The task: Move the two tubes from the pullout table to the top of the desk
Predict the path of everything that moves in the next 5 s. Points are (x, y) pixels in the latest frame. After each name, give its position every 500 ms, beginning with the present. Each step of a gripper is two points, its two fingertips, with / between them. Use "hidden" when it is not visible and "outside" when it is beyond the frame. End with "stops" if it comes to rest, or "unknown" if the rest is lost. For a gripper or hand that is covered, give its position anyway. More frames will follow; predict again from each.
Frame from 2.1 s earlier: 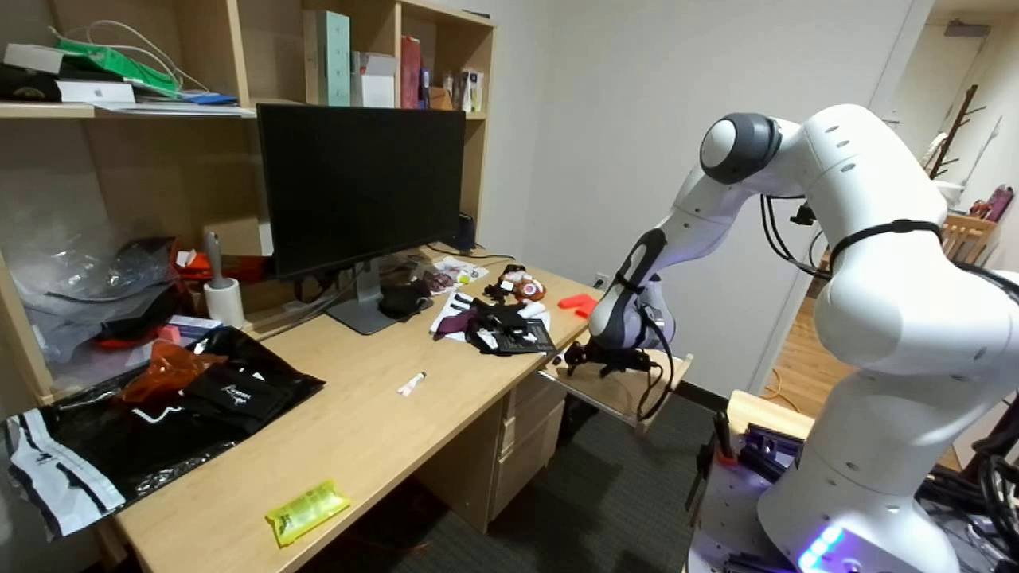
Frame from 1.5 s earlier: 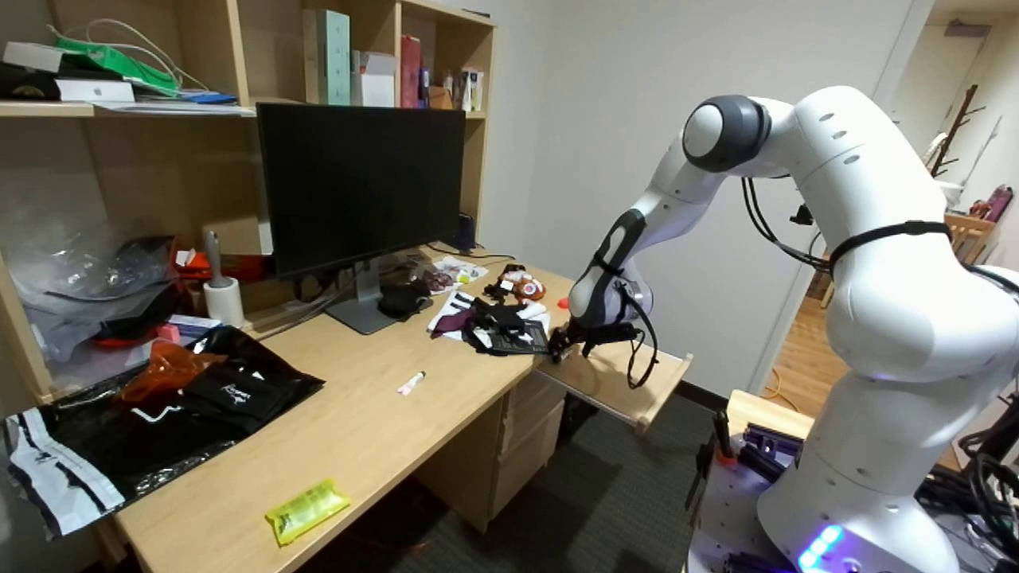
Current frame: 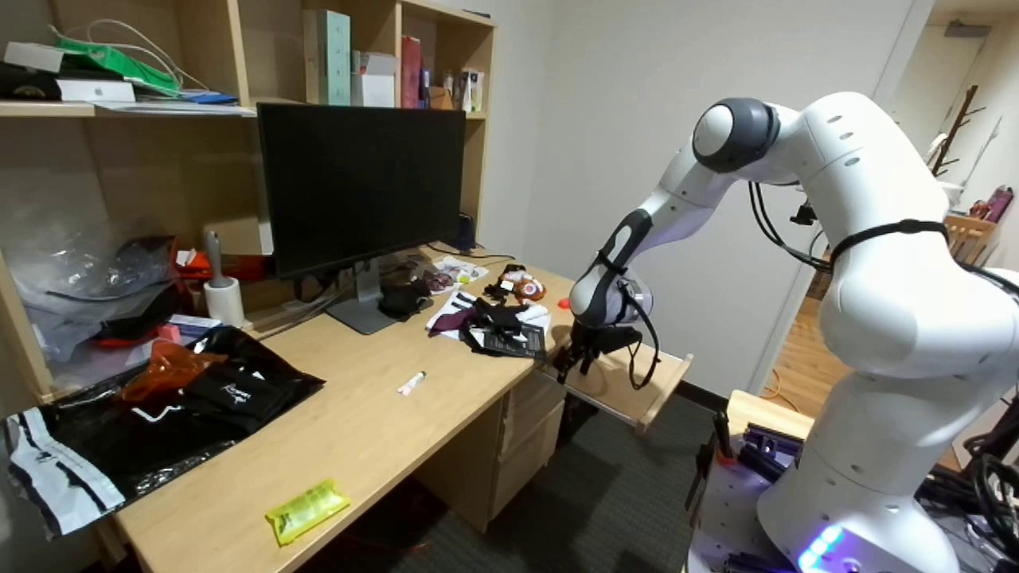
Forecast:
gripper: (583, 373)/(562, 382) (590, 360)/(572, 372) (582, 355)/(564, 367) (580, 357)/(561, 368) (578, 357)/(559, 367) (576, 354)/(558, 365) (570, 351)/(554, 364) (566, 355)/(551, 367) (561, 362)/(553, 368) (558, 366)/(554, 368) (563, 354)/(559, 354)

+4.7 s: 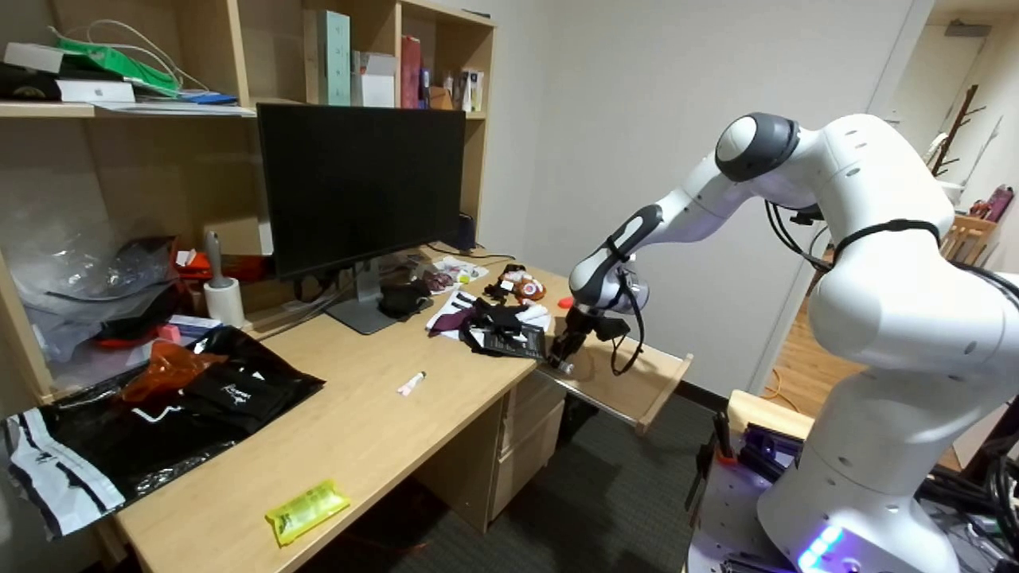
white tube with black cap: (560, 364) (566, 347) hidden (519, 297) (511, 309) (491, 331) (480, 346) (483, 362) (463, 367) (450, 375) (438, 383)
gripper: (558, 365)/(555, 366) (566, 348)/(563, 348) (546, 311)/(543, 310) (516, 297)/(513, 295) (507, 310)/(505, 309) (478, 336)/(475, 337) (480, 344)/(477, 346) (486, 359)/(486, 362) (462, 364)/(462, 368) (459, 372)/(459, 375) (431, 385)/(430, 388)

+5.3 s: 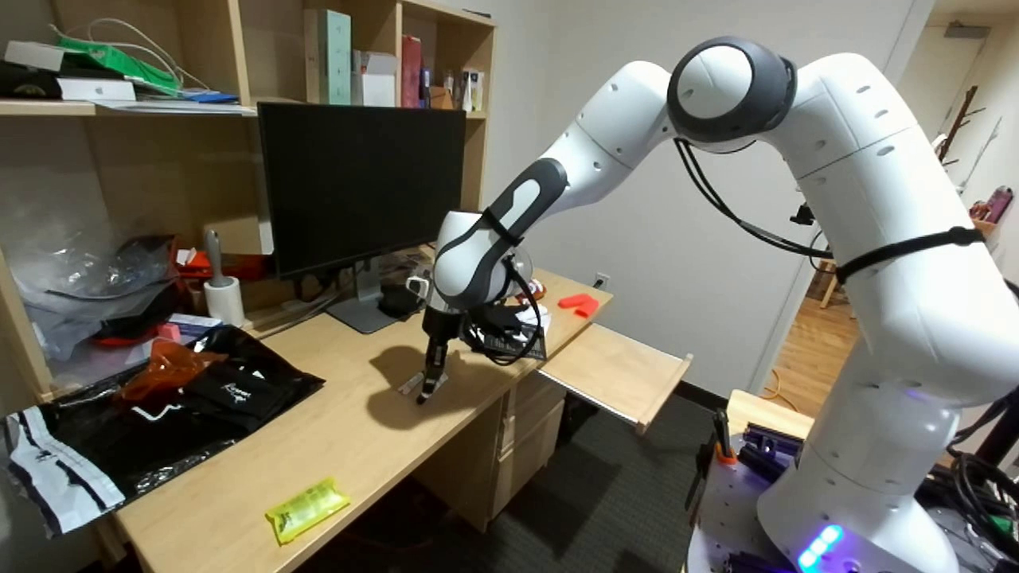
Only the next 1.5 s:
gripper: (428, 388)/(428, 392) (426, 383)/(426, 390) (431, 372)/(430, 390) (448, 348)/(444, 368)

